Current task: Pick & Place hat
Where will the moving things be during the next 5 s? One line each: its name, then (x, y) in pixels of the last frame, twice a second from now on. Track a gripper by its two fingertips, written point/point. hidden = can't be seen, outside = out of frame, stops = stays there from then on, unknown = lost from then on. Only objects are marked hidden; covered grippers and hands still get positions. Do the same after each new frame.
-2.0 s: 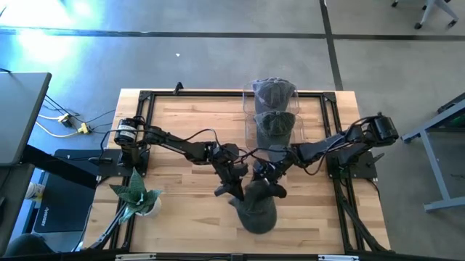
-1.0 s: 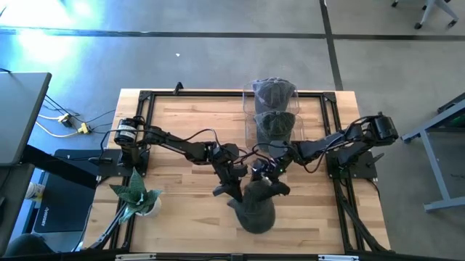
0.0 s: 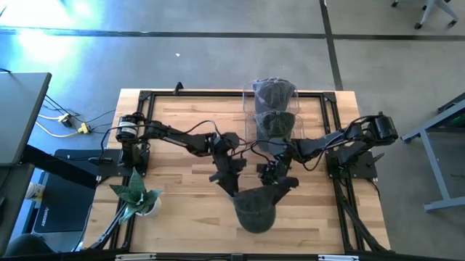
dark green baseball cap: (257, 207) (258, 213) (255, 213) (251, 211) (251, 211) (251, 211) (252, 212) (254, 214) (257, 210) (264, 178) (270, 149)
robot's left gripper: (237, 196)/(234, 198) (254, 196)/(250, 202) (252, 192)/(249, 199) (233, 181)/(231, 190) (215, 176)/(216, 186) (212, 168)/(214, 177) (216, 168)/(218, 177) (216, 168)/(218, 177) (216, 168)/(217, 177) (227, 164)/(227, 174) (235, 156)/(235, 166)
robot's right gripper: (275, 205)/(266, 201) (272, 204)/(263, 200) (264, 201)/(256, 194) (255, 197)/(249, 186) (250, 193)/(245, 182) (251, 198)/(245, 187) (253, 200)/(248, 191) (254, 201)/(252, 199) (256, 196)/(255, 195) (268, 175)/(267, 175) (281, 138)/(280, 137)

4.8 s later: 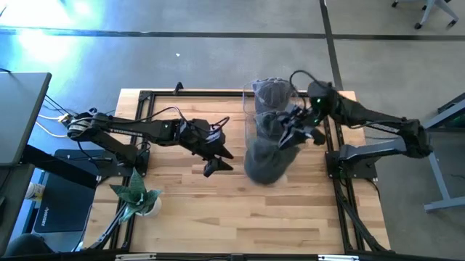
dark green baseball cap: (269, 159) (272, 133) (277, 122) (277, 125) (276, 129) stops
robot's left gripper: (233, 159)/(233, 170) (236, 152)/(238, 162) (236, 152)/(238, 161) (236, 152)/(238, 162) (236, 152)/(237, 162) (236, 149)/(238, 159) (236, 148)/(239, 158) (236, 147)/(239, 157) (237, 136)/(241, 146) (243, 128)/(249, 135) (246, 122)/(248, 127)
robot's right gripper: (279, 150)/(278, 149) (284, 123)/(283, 122) (287, 116)/(286, 115) (284, 118)/(284, 117) (284, 123)/(284, 122) (280, 130)/(280, 128) (277, 131)/(277, 130) (279, 133)/(280, 131) (276, 121)/(277, 118) (286, 119)/(288, 112) (304, 126)/(306, 119)

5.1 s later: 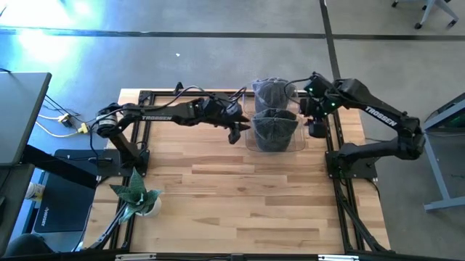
robot's left gripper: (249, 121)/(250, 127) (258, 119)/(259, 131) (260, 111)/(263, 124) (259, 113)/(262, 126) (249, 114)/(255, 124) (251, 115)/(254, 121) (250, 105)/(255, 109) (255, 130)/(257, 135) (259, 140)/(261, 146) (260, 135)/(263, 140) (265, 141)/(268, 146)
robot's right gripper: (305, 126)/(305, 119) (301, 128)/(298, 116) (295, 129)/(295, 128) (298, 129)/(298, 129) (301, 123)/(300, 114) (290, 125)/(291, 115) (290, 112)/(294, 105) (277, 117)/(279, 111) (276, 121)/(277, 115) (276, 121)/(276, 119) (276, 119)/(276, 119)

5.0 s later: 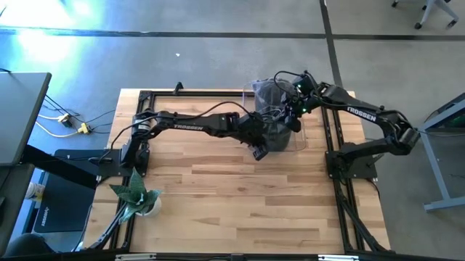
robot's left gripper: (265, 141)/(268, 146) (268, 130)/(271, 136) (266, 128)/(269, 134) (260, 116)/(263, 121) (259, 106)/(263, 111) (256, 114)/(259, 120) (252, 128)/(254, 134) (252, 138)/(255, 144) (256, 136)/(259, 142) (255, 138)/(258, 143) (242, 138)/(246, 144)
robot's right gripper: (276, 119)/(276, 119) (281, 112)/(281, 112) (282, 107)/(284, 101) (291, 123)/(293, 117) (294, 114)/(296, 110) (313, 123)/(313, 118) (301, 132)/(300, 130) (295, 152)/(295, 152) (298, 151)/(298, 151) (293, 149)/(293, 149) (292, 149)/(292, 149)

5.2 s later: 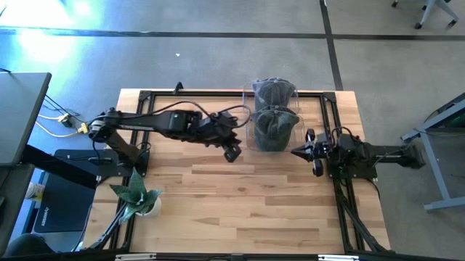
robot's left gripper: (236, 136)/(240, 142) (221, 142)/(225, 147) (204, 139)/(205, 144) (192, 147)/(192, 148) (187, 148)/(187, 148) stops

